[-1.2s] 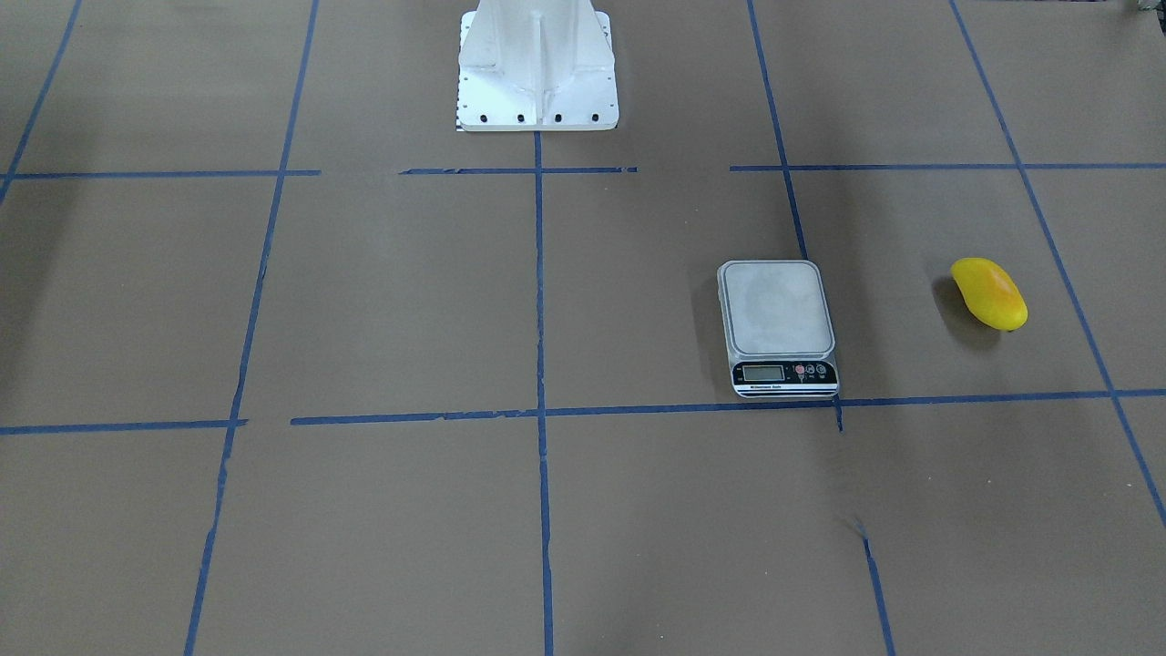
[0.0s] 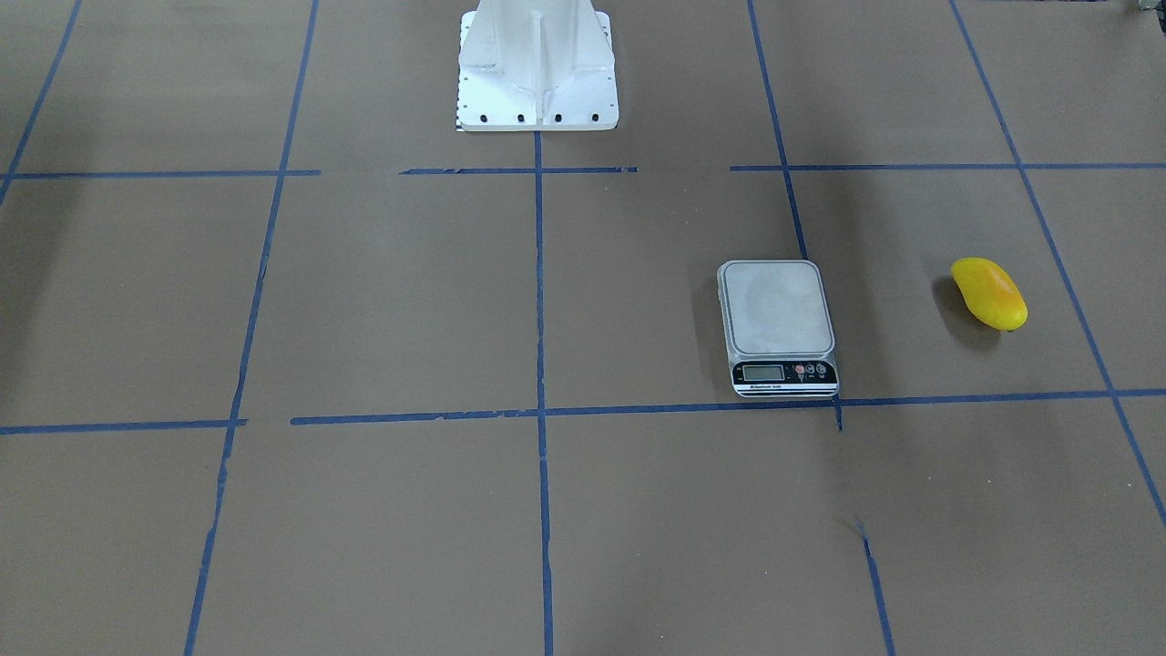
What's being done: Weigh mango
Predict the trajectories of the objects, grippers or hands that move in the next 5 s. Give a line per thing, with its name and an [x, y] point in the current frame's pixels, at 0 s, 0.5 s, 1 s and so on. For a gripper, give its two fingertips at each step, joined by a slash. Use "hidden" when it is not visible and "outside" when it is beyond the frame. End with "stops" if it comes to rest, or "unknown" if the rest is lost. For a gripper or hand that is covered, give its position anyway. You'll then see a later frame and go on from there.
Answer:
yellow mango: [989, 293] [989, 293] [989, 293] [989, 293] [970, 297] [940, 301] [851, 308] [802, 301] stops
robot's left gripper: outside [1116, 268]/[1072, 291] [1029, 293]/[981, 314] [1013, 288]/[963, 308] [996, 288]/[965, 305] [952, 299]/[920, 317] [855, 302]/[820, 319] [816, 299]/[780, 314] [812, 303]/[775, 318] [864, 309]/[809, 330] [1102, 293]/[1034, 306]

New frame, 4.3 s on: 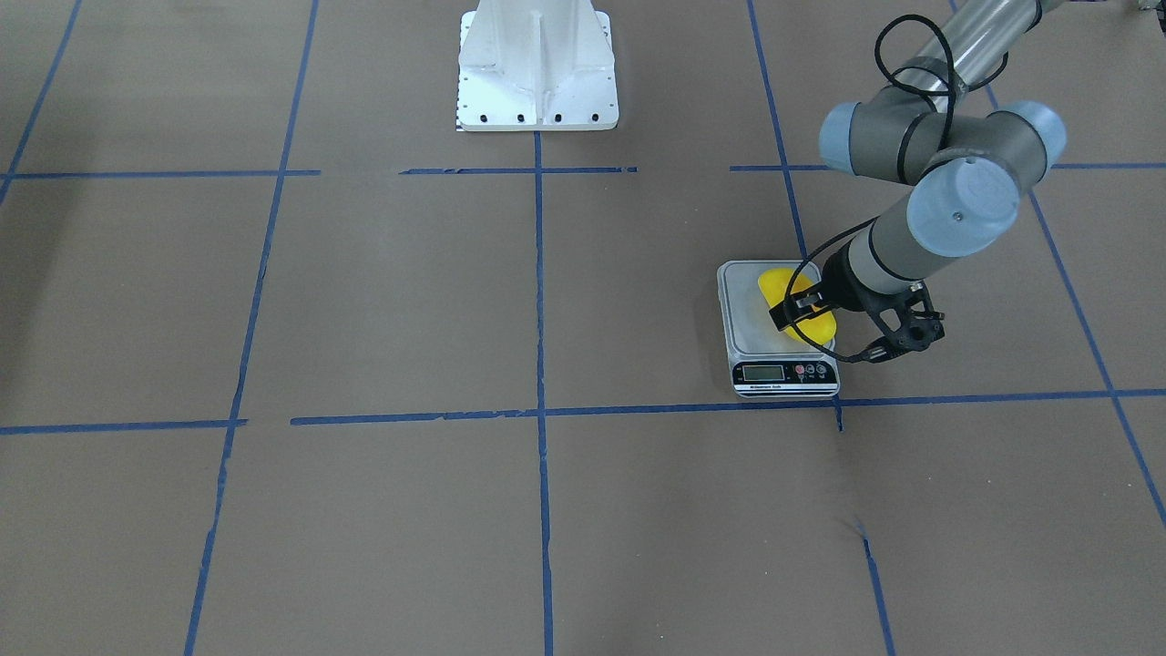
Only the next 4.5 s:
robot's left gripper: [831, 305]/[783, 324] [1003, 305]/[941, 322] outside outside outside outside outside stops

